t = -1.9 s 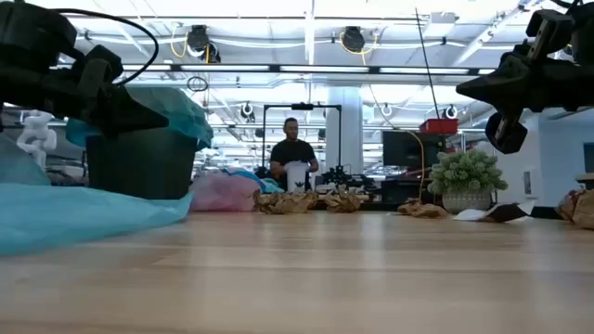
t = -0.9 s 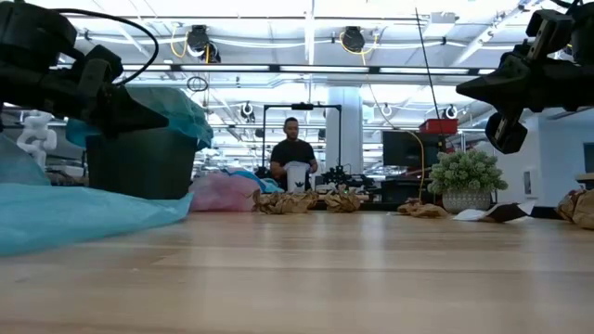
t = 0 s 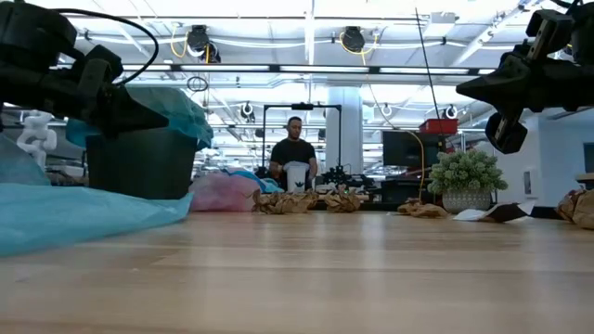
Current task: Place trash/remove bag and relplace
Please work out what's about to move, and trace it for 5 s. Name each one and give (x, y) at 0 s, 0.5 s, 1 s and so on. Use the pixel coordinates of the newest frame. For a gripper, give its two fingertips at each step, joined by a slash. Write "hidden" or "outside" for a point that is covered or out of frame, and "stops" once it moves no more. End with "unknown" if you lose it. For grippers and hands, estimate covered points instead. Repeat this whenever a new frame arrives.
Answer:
crumpled brown paper: (270, 202) (270, 202) (270, 202) (270, 202) (270, 202) (270, 202) (270, 202) (270, 202) (270, 202) (263, 173) (246, 102)
robot's left gripper: (163, 114)/(163, 114) (163, 114)/(163, 114) (170, 73)/(170, 73) outside outside (299, 14)/(299, 14) (269, 112)/(269, 112) (270, 163)/(274, 163) (269, 180)/(280, 182) (266, 199)/(273, 201) (277, 111)/(278, 110)

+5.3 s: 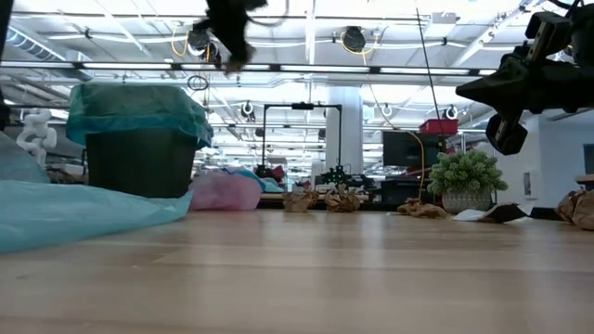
crumpled brown paper: (299, 201) (299, 201) (299, 201) (299, 201) (299, 201) (299, 201) (299, 201) (298, 201) (295, 200) (260, 128) (217, 41)
robot's left gripper: (234, 45)/(234, 45) (177, 54)/(177, 54) (145, 92)/(148, 93) (143, 90)/(154, 94) (217, 55)/(229, 48) (283, 96)/(295, 87) (293, 156)/(302, 157) (297, 183)/(306, 184) (301, 184)/(301, 184) (295, 102)/(295, 102) (215, 7)/(215, 7)

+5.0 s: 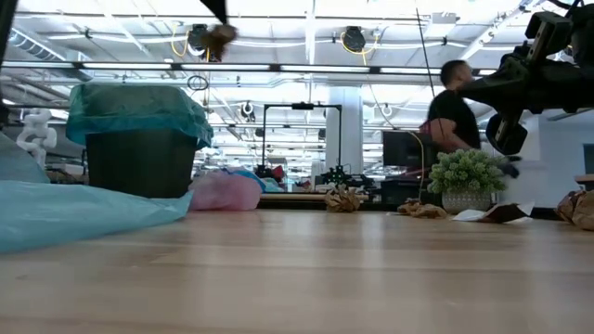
crumpled brown paper: (217, 41) (186, 40) hidden hidden hidden hidden hidden hidden hidden hidden hidden
pink plastic bag: (225, 191) (225, 191) (225, 191) (225, 191) (225, 191) (225, 191) (225, 191) (226, 192) (225, 195) (244, 150) (263, 106)
robot's left gripper: (215, 7)/(215, 7) (179, 23)/(179, 23) (150, 74)/(150, 74) (145, 76)/(153, 79) (189, 35)/(199, 32) (232, 63)/(239, 58) (234, 124)/(240, 124) (221, 163)/(229, 165) (215, 198)/(222, 200) (245, 160)/(246, 160) (255, 82)/(255, 82)

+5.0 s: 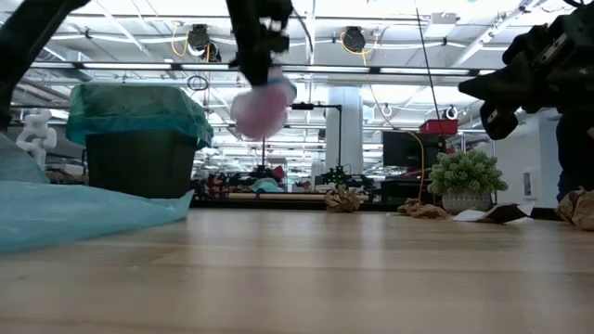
pink plastic bag: (263, 106) (226, 44) (188, 61) hidden hidden hidden hidden hidden hidden hidden hidden
black bin with blue liner: (140, 145) (140, 145) (140, 145) (140, 145) (155, 143) (191, 139) (206, 136) (214, 134) (223, 132) stops
robot's left gripper: (255, 82)/(255, 82) (205, 5)/(205, 5) (172, 37)/(172, 37) (144, 85)/(144, 85) (165, 119)/(165, 119) (218, 110)/(218, 110) (280, 75)/(280, 75) (276, 80)/(283, 72) (230, 104)/(240, 96) (242, 81)/(251, 72) (250, 52)/(258, 41)
robot's right gripper: (462, 88)/(462, 88) (456, 57)/(456, 57) (467, 25)/(467, 25) (467, 25)/(467, 25) (466, 28)/(466, 28) (466, 28)/(466, 28) (469, 20)/(469, 20) outside outside (390, 8)/(390, 8) (387, 5)/(387, 5)

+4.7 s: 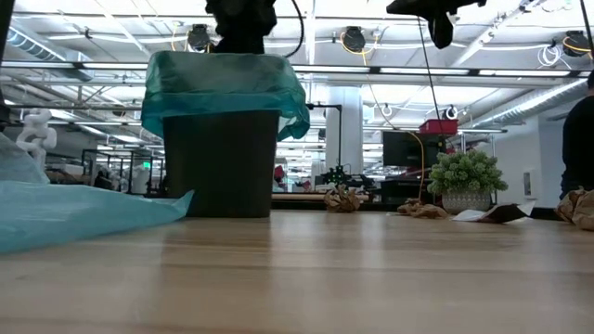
small crumpled brown paper: (430, 211) (430, 211) (430, 211) (430, 211) (430, 211) (430, 211) (430, 211) (430, 211) (426, 212) (357, 53) hidden
robot's left gripper: (252, 63)/(261, 54) (237, 57)/(245, 48) (248, 74)/(250, 72) (247, 120)/(247, 120) (242, 84)/(243, 83) outside outside outside outside outside outside
robot's right gripper: (387, 5)/(387, 5) (387, 5)/(387, 7) (387, 3)/(387, 11) (387, 5)/(387, 10) (387, 5)/(387, 10) (400, 39)/(400, 44) (428, 132)/(434, 139) (415, 196)/(424, 196) (415, 213)/(415, 213) (348, 43)/(348, 43) outside

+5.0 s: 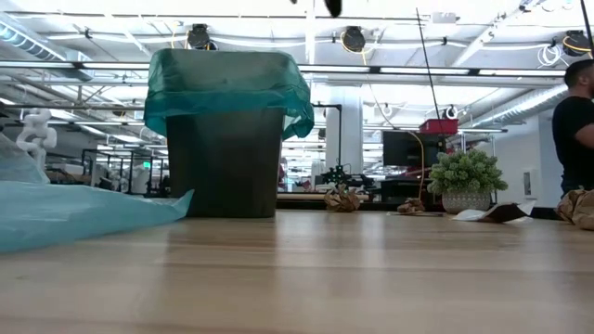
crumpled brown paper: (343, 199) (343, 199) (343, 199) (343, 199) (340, 186) (325, 120) (310, 54) (298, 1) hidden hidden hidden
robot's right gripper: outside (245, 5)/(247, 18) (298, 65)/(307, 74) (334, 135)/(337, 141) (337, 180)/(344, 182) (348, 202)/(350, 202) (338, 111)/(338, 112) outside (246, 41)/(248, 51) (283, 19)/(286, 39) (359, 43)/(360, 54)

